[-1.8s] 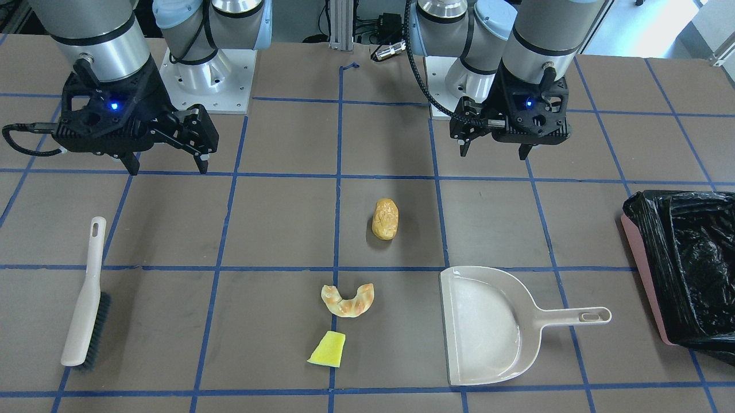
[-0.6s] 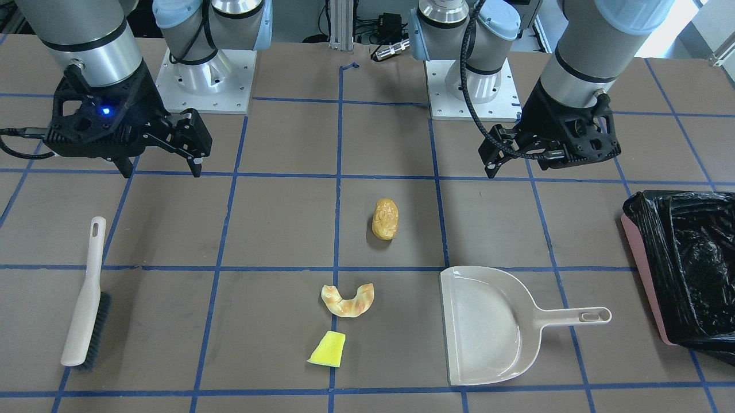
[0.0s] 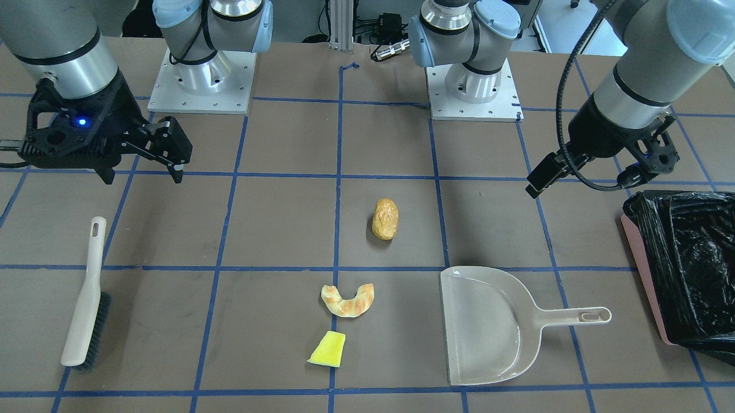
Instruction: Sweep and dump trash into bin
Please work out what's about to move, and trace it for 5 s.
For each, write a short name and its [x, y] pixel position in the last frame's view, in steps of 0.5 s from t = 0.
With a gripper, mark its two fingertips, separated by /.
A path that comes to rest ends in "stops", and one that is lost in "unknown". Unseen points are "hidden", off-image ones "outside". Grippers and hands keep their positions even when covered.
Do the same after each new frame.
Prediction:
robot's left gripper: [564, 173]/[529, 194] [579, 199]/[552, 227] [572, 225]/[564, 266] [574, 252]/[583, 298] [577, 277]/[588, 321] [576, 291]/[585, 332] [576, 297]/[585, 337] [575, 303]/[581, 332] [574, 311]/[577, 327] [577, 313]/[581, 330] [568, 313]/[574, 330]
robot's right gripper: [179, 179]/[116, 180] [148, 186]/[86, 188] [135, 189]/[76, 191] [129, 199]/[72, 202] [132, 205]/[80, 208] [104, 233]/[54, 238] [111, 240]/[64, 243] [120, 239]/[76, 240] [117, 234]/[76, 233] [118, 232]/[90, 231] [120, 237]/[92, 236]

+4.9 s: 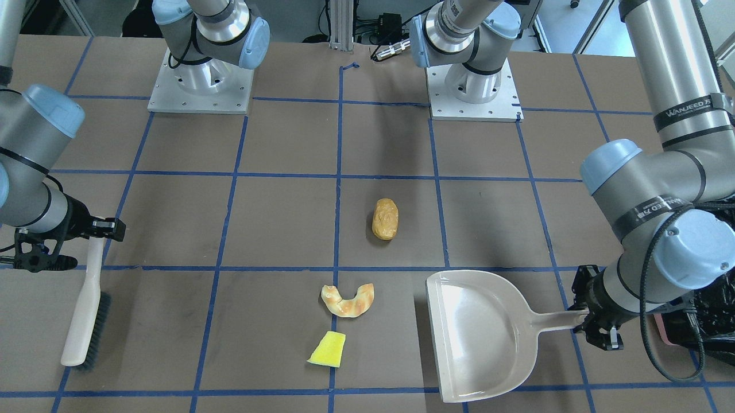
white hand brush: [86, 301] [86, 301] [86, 301] [88, 302] [99, 307] [111, 313] [151, 320] [234, 328] [294, 326] [324, 312] [344, 303]
beige dustpan: [495, 333] [481, 334] [467, 336] [455, 336] [448, 329] [441, 322] [434, 318] [429, 319] [424, 320] [418, 322] [402, 327]
curved croissant piece: [348, 302] [348, 302] [348, 302] [348, 302] [348, 302] [348, 302] [347, 302] [345, 302] [348, 301] [358, 299] [373, 306]
yellow sponge wedge: [328, 350] [328, 350] [328, 350] [328, 350] [328, 350] [328, 350] [328, 350] [328, 350] [336, 347] [352, 340] [365, 345]
robot's left gripper: [572, 312]/[577, 329] [554, 314]/[560, 332] [542, 315]/[548, 332] [531, 312]/[536, 329] [521, 303]/[524, 319] [513, 298]/[516, 315] [506, 298]/[510, 314] [497, 297]/[501, 314] [495, 299]/[499, 316] [490, 300]/[494, 316] [480, 307]/[483, 323]
robot's right gripper: [121, 236]/[93, 235] [117, 242]/[89, 240] [113, 245]/[90, 243] [114, 248]/[94, 247] [111, 249]/[98, 248] [113, 252]/[100, 251] [167, 266]/[153, 266] [248, 272]/[235, 272] [305, 270]/[293, 269] [338, 256]/[327, 255] [366, 242]/[355, 240]

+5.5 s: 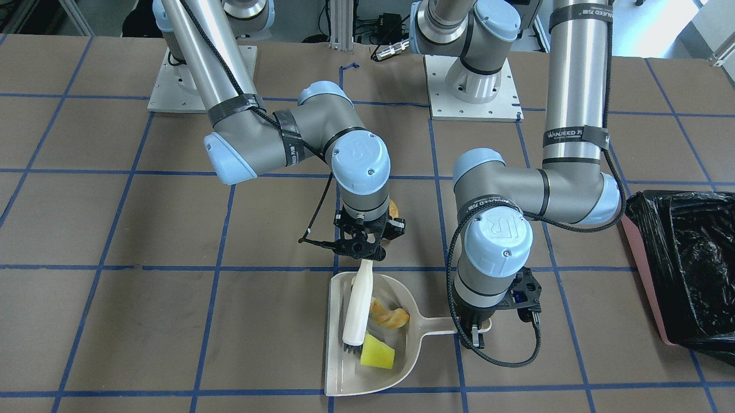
white hand brush: [361, 296] [333, 282] [312, 271] [306, 262] [309, 242] [319, 225] [328, 213] [337, 207] [355, 204] [370, 202] [370, 203]
beige dustpan: [385, 332] [377, 332] [378, 326] [401, 303] [439, 265] [462, 236] [472, 222] [462, 230] [449, 232] [433, 233] [414, 235]
curved croissant piece: [387, 314] [374, 312] [371, 304] [394, 281] [431, 243] [455, 218] [466, 206] [456, 215] [444, 217] [430, 219] [414, 221]
yellow sponge wedge: [377, 352] [371, 350] [372, 343] [395, 320] [434, 281] [457, 253] [467, 239] [458, 246] [446, 248] [431, 249] [416, 252]
robot's left gripper: [460, 319]/[462, 335] [447, 321]/[449, 337] [452, 319]/[455, 335] [474, 294]/[476, 311] [519, 255]/[521, 271] [554, 220]/[555, 235] [541, 217]/[543, 231] [529, 223]/[531, 236] [517, 223]/[519, 236] [501, 222]/[502, 235] [482, 227]/[482, 240]
robot's right gripper: [377, 239]/[365, 237] [358, 233]/[346, 230] [331, 210]/[318, 207] [327, 205]/[313, 202] [327, 185]/[315, 182] [332, 171]/[321, 168] [346, 164]/[334, 161] [350, 160]/[339, 157] [367, 154]/[357, 152] [390, 161]/[379, 159] [402, 161]/[391, 159]

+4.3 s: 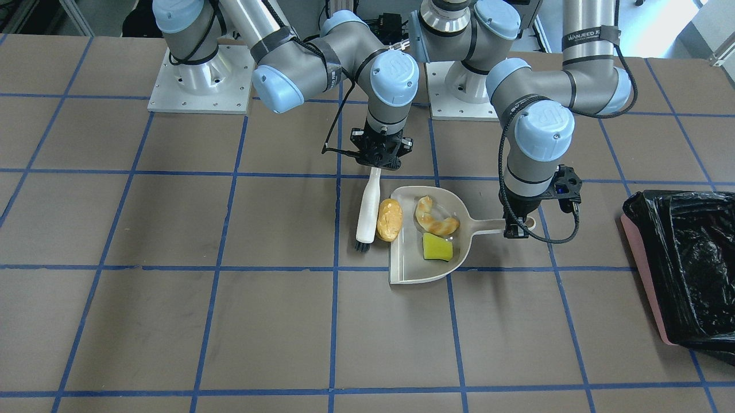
white hand brush: [370, 202] [370, 202] [371, 203] [347, 209] [316, 217] [274, 230] [199, 259] [143, 295] [99, 330] [87, 338] [86, 312]
beige dustpan: [440, 233] [420, 234] [401, 236] [398, 237] [400, 238] [417, 240] [477, 246] [540, 245] [607, 242] [688, 243] [720, 254]
oval golden bread roll: [389, 219] [386, 227] [383, 234] [382, 238] [381, 240] [395, 242] [455, 249] [516, 248] [586, 245] [671, 246] [714, 254]
curved croissant piece: [435, 218] [419, 220] [402, 222] [399, 223] [399, 223] [413, 224] [469, 228] [526, 228] [591, 225] [670, 222] [713, 227]
yellow sponge wedge: [436, 248] [421, 251] [406, 254] [403, 256] [405, 258] [421, 261] [483, 268] [546, 269] [617, 267] [703, 267] hidden
robot's left gripper: [506, 222]/[508, 235] [488, 224]/[489, 237] [468, 234]/[468, 247] [455, 235]/[454, 249] [458, 238]/[458, 252] [486, 242]/[487, 257] [550, 245]/[554, 261] [608, 245]/[613, 260] [678, 242]/[685, 258] outside outside
robot's right gripper: [382, 157]/[372, 155] [402, 162]/[391, 160] [390, 159]/[379, 158] [362, 158]/[350, 156] [332, 159]/[320, 158] [291, 172]/[277, 171] [218, 201]/[204, 200] [162, 238]/[147, 237] [119, 275]/[104, 275] [108, 279]/[94, 280] [113, 257]/[99, 257]

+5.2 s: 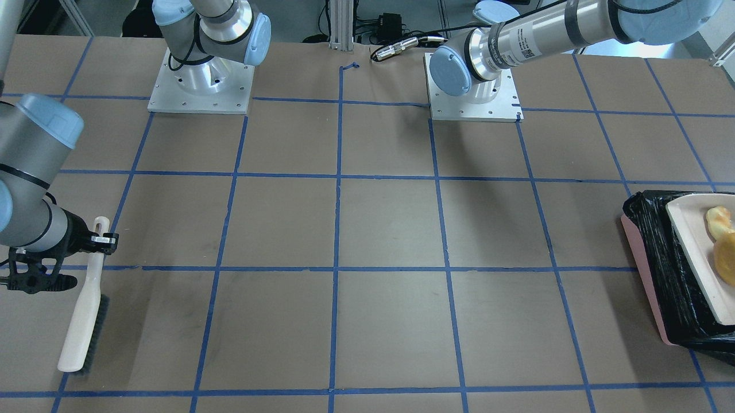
beige dustpan: [732, 258] [726, 247] [724, 240] [725, 236] [726, 231] [730, 227] [733, 224] hidden hidden hidden [718, 226]
oval golden bread roll: [729, 257] hidden hidden hidden [695, 298] stops
curved croissant piece: [728, 228] hidden hidden hidden [705, 255] hidden hidden hidden hidden hidden hidden
robot's right gripper: [109, 249]/[95, 248] [110, 241]/[97, 240] [113, 239]/[100, 239] [111, 241]/[98, 241] [114, 246]/[90, 246] [118, 245]/[88, 245] [112, 250]/[68, 250] [94, 235]/[38, 234] [97, 204]/[33, 202] [143, 187]/[78, 186] [172, 183]/[110, 181]

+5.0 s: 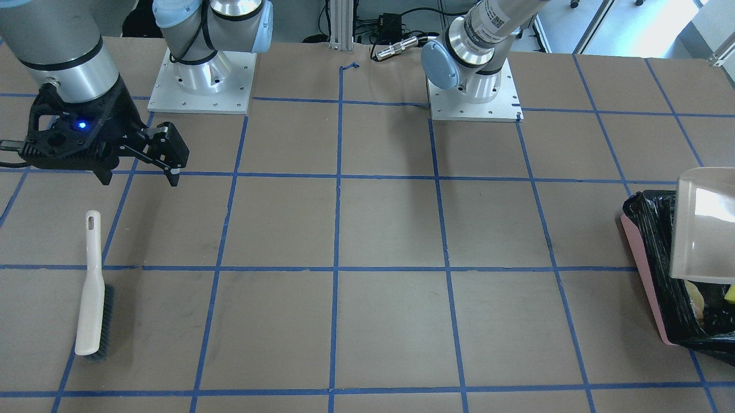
beige dustpan: [718, 226] [691, 260] [641, 287] [588, 313] [546, 331] [523, 336] [515, 331] [508, 325] stops
robot's left gripper: outside outside [729, 287]/outside [673, 310]/[680, 329] [622, 324]/[626, 342] [601, 322]/[605, 340] [589, 315]/[593, 332] [577, 308]/[581, 325] [576, 306]/[580, 323] [577, 301]/[584, 326] [589, 295]/[601, 336]
robot's right gripper: [175, 183]/[113, 181] [188, 181]/[127, 180] [188, 181]/[127, 180] [191, 177]/[131, 176] [192, 173]/[134, 170] stops

